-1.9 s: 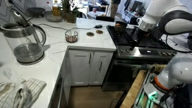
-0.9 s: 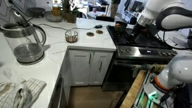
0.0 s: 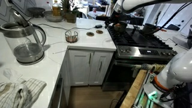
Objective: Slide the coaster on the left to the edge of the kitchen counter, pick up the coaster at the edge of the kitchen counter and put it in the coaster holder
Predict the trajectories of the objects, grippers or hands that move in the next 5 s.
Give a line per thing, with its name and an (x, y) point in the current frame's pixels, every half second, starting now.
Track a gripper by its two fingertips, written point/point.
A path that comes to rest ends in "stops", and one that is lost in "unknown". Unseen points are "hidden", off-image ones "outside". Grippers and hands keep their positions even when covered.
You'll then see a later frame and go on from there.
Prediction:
gripper: (112, 27)/(106, 28) (112, 27)/(106, 28) (107, 27)/(101, 27) (100, 29)/(93, 28) (96, 30)/(90, 29) (95, 32)/(88, 31) (95, 34)/(88, 34) (95, 35)/(88, 35) (94, 40)/(87, 41) (96, 36)/(89, 36) (93, 31)/(86, 31)

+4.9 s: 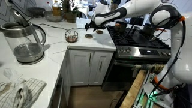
round brown coaster: (89, 36) (89, 36) (89, 36) (89, 37) (90, 37) (89, 39) (88, 42) (88, 44) stops
gripper: (93, 32)/(86, 31) (92, 32)/(86, 31) (92, 33)/(85, 33) (92, 34)/(85, 35) (92, 35)/(86, 36) (92, 38)/(85, 38) (91, 40)/(84, 40) (91, 42)/(83, 43) (91, 44)/(83, 44) (91, 43)/(83, 43) (90, 42)/(83, 40)

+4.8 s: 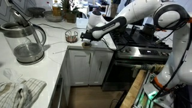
gripper: (90, 42)/(82, 41) (91, 40)/(84, 39) (95, 37)/(87, 37) (98, 38)/(90, 41) (98, 39)/(90, 43) (95, 42)/(87, 48) (91, 43)/(85, 51) (87, 44)/(83, 51) (86, 44)/(83, 49) (85, 43)/(84, 45) (83, 37)/(83, 38)

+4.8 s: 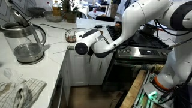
gripper: (84, 40)/(84, 41) (79, 27)/(78, 29) (76, 22)/(76, 24) (73, 24)/(72, 26) (70, 28)/(70, 29) (70, 30)/(70, 31) (71, 30)/(71, 33) (71, 27)/(70, 34) (71, 24)/(70, 33) (74, 21)/(72, 31) (80, 19)/(77, 27)

